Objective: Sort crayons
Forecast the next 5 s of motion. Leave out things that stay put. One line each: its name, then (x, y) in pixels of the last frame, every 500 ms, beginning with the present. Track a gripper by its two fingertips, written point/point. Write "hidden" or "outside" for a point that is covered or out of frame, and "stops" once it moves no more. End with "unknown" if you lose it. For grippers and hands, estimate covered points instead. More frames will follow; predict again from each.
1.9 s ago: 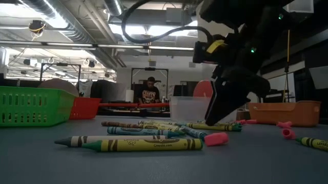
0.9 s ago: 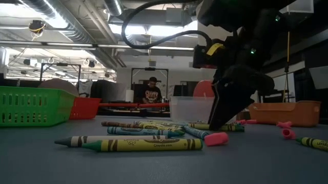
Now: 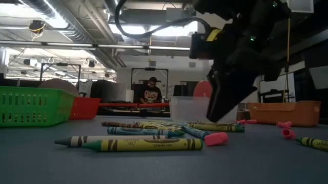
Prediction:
green crayon with yellow wrapper: (217, 127) (218, 127) (219, 128) (187, 97) (155, 66) (133, 45) (129, 39) (128, 39) (127, 40) (109, 40) (81, 46)
robot's left gripper: outside outside (13, 33)/(0, 15) (65, 44)/(59, 35) (88, 41)/(83, 33) (104, 39)/(101, 32) (117, 29)/(115, 22) (116, 26)/(115, 26) (116, 27)/(115, 26) (105, 29)/(105, 28) (53, 28)/(52, 26)
robot's right gripper: (212, 120)/(209, 118) (218, 133)/(214, 130) (217, 133)/(217, 132) (210, 127)/(209, 127) (161, 81)/(161, 81) (123, 34)/(124, 34) (124, 34)/(124, 35) (124, 34)/(124, 35) (123, 33)/(125, 36) (126, 39)/(130, 43) (142, 61)/(145, 63)

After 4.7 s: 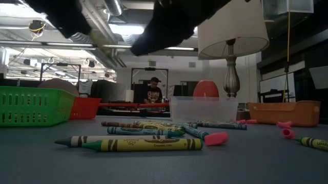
green crayon with yellow wrapper: (97, 40) (70, 51) (43, 62) (22, 71) hidden hidden hidden hidden hidden hidden hidden
brown crayon: (126, 125) (126, 125) (126, 125) (126, 125) (126, 125) (126, 125) (126, 125) (126, 125) (125, 125) (121, 125) (118, 123)
robot's left gripper: (89, 32)/(88, 31) (26, 37)/(25, 36) (2, 57)/(1, 56) (21, 59)/(20, 58) (32, 60)/(32, 58) (35, 60)/(35, 56) (40, 59)/(40, 55) (42, 59)/(42, 55) (45, 58)/(46, 54) (54, 55)/(55, 51) (67, 46)/(68, 40)
robot's right gripper: (133, 50)/(137, 53) (143, 62)/(145, 63) (143, 63)/(146, 64) (143, 63)/(146, 64) (140, 58)/(143, 61) (126, 48)/(130, 53) (111, 88)/(118, 88) (115, 125)/(123, 124) (118, 128)/(124, 127) (121, 128)/(123, 128) (122, 128)/(123, 127)

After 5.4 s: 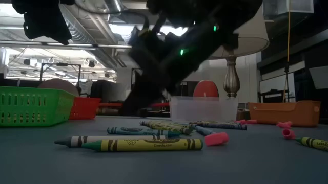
brown crayon: (122, 112) (141, 80) (183, 60) (223, 54) (259, 67) (284, 76) hidden hidden hidden hidden hidden
robot's left gripper: (68, 45)/(69, 39) (68, 45)/(69, 39) (93, 30)/(93, 23) (119, 39)/(119, 35) (123, 51)/(125, 47) (124, 50)/(126, 47) (130, 49)/(133, 44) (133, 52)/(136, 48) (136, 56)/(139, 53) (159, 60)/(160, 56) (155, 107)/(155, 106)
robot's right gripper: (123, 109)/(124, 109) (143, 78)/(144, 78) (184, 54)/(184, 54) (221, 55)/(221, 56) (258, 66)/(258, 66) (289, 80)/(289, 80) (288, 97)/(288, 97) (286, 101)/(287, 101) stops

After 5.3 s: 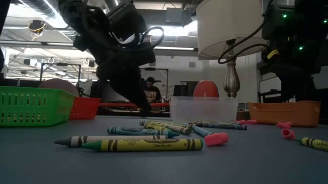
light gray crayon: (160, 124) (159, 124) (159, 123) (158, 123) (166, 107) (174, 90) (184, 75) (184, 68) (183, 73) (183, 85) (187, 99)
robot's left gripper: (151, 111)/(150, 110) (146, 128)/(144, 128) (145, 129)/(144, 130) (145, 129)/(144, 130) (147, 122)/(146, 122) (165, 94)/(165, 94) (180, 74)/(180, 74) (179, 71)/(180, 71) (179, 78)/(179, 78) (179, 92)/(179, 92) (179, 92)/(179, 92)
robot's right gripper: (284, 101)/(287, 100) (283, 101)/(287, 100) (283, 101)/(287, 100) (280, 101)/(284, 100) (279, 101)/(283, 100) (277, 100)/(281, 100) (275, 100)/(278, 99) (262, 96)/(265, 97) (247, 88)/(250, 90) (245, 86)/(248, 88) (245, 86)/(248, 88)

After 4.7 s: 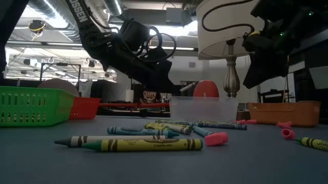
light gray crayon: (182, 89) (190, 106) (195, 119) stops
teal crayon with blue wrapper: (145, 132) (145, 132) (145, 132) (145, 132) (145, 132) (145, 132) (142, 132) (139, 131) (138, 131) (139, 130) (141, 122)
robot's left gripper: (179, 92)/(179, 92) (177, 92)/(180, 92) (179, 91)/(182, 91) (190, 64)/(191, 61) (167, 83)/(164, 79) (139, 109)/(133, 107) (129, 131)/(124, 131) (122, 140)/(117, 141) (121, 141)/(120, 141) (126, 132)/(125, 132) (131, 128)/(130, 128)
robot's right gripper: (245, 86)/(248, 88) (242, 84)/(245, 87) (231, 86)/(233, 90) (237, 85)/(238, 89) stops

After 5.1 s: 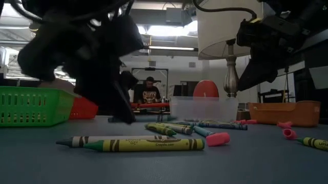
teal crayon with blue wrapper: (142, 119) (93, 48) hidden hidden hidden hidden hidden hidden hidden hidden hidden
robot's left gripper: (133, 122)/(132, 122) (78, 20)/(77, 18) outside outside outside outside outside (74, 14)/outside (96, 80)/(89, 73) (77, 126)/(66, 124) (82, 147)/(71, 149)

